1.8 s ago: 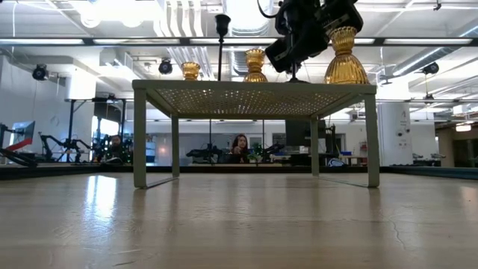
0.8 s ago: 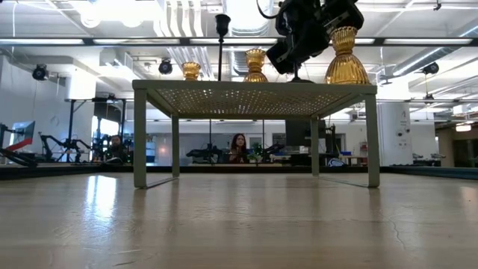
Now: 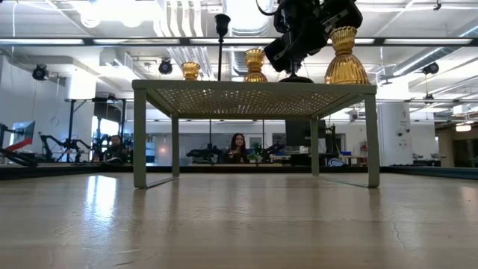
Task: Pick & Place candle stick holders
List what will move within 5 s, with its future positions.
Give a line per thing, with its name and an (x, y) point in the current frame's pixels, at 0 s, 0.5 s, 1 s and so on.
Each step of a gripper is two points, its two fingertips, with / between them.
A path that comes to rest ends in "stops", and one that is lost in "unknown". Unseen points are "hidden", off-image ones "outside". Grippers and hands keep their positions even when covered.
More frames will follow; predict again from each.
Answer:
robot's right gripper: (287, 53)/(286, 53) (287, 53)/(286, 53) (286, 51)/(283, 54) (288, 49)/(280, 56) (291, 47)/(280, 57) (295, 46)/(283, 58) (300, 46)/(287, 58) (305, 47)/(294, 58) (326, 58)/(323, 62) (353, 36)/(353, 36) (384, 30)/(384, 30)

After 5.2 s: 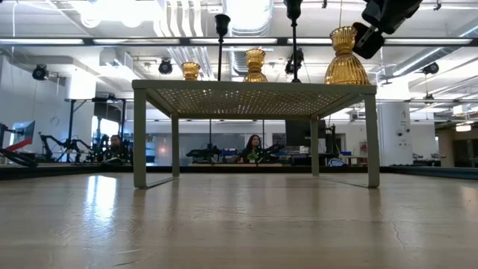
robot's right gripper: (383, 20)/(383, 20) (370, 19)/(370, 19) (359, 29)/(359, 29) (364, 27)/(364, 27) (393, 28)/(393, 28) (467, 27)/(467, 27) outside outside outside outside outside

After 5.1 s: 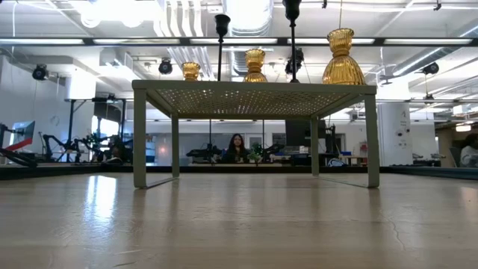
black candlestick holder: hidden hidden hidden hidden hidden (421, 28) (373, 19) (345, 28) (317, 36) (300, 42) (298, 44)
robot's right gripper: outside outside outside outside outside outside outside (327, 3)/(327, 3) (298, 22)/(298, 22) (290, 26)/(290, 26) (289, 34)/(289, 34)

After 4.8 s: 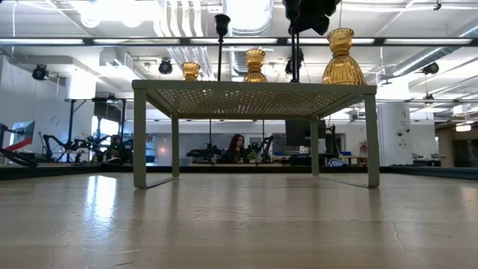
robot's left gripper: outside outside outside outside outside outside outside outside outside (92, 20)/(80, 11) (66, 56)/(52, 44)
robot's right gripper: (289, 32)/(289, 32) (289, 41)/(289, 42) (287, 42)/(287, 42) (289, 38)/(290, 43) (302, 36)/(302, 46) (345, 7)/(342, 18) (366, 29)/(366, 29) (358, 48)/(358, 48) (366, 70)/(366, 70) (364, 86)/(364, 86) (364, 86)/(364, 86)

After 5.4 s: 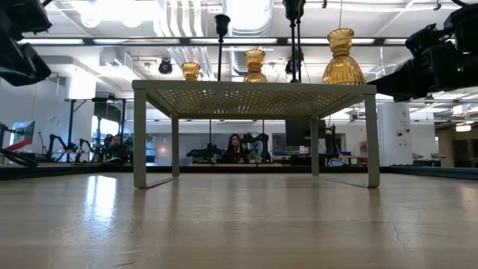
robot's left gripper: (28, 77)/(15, 66) outside outside outside outside outside outside outside outside outside outside

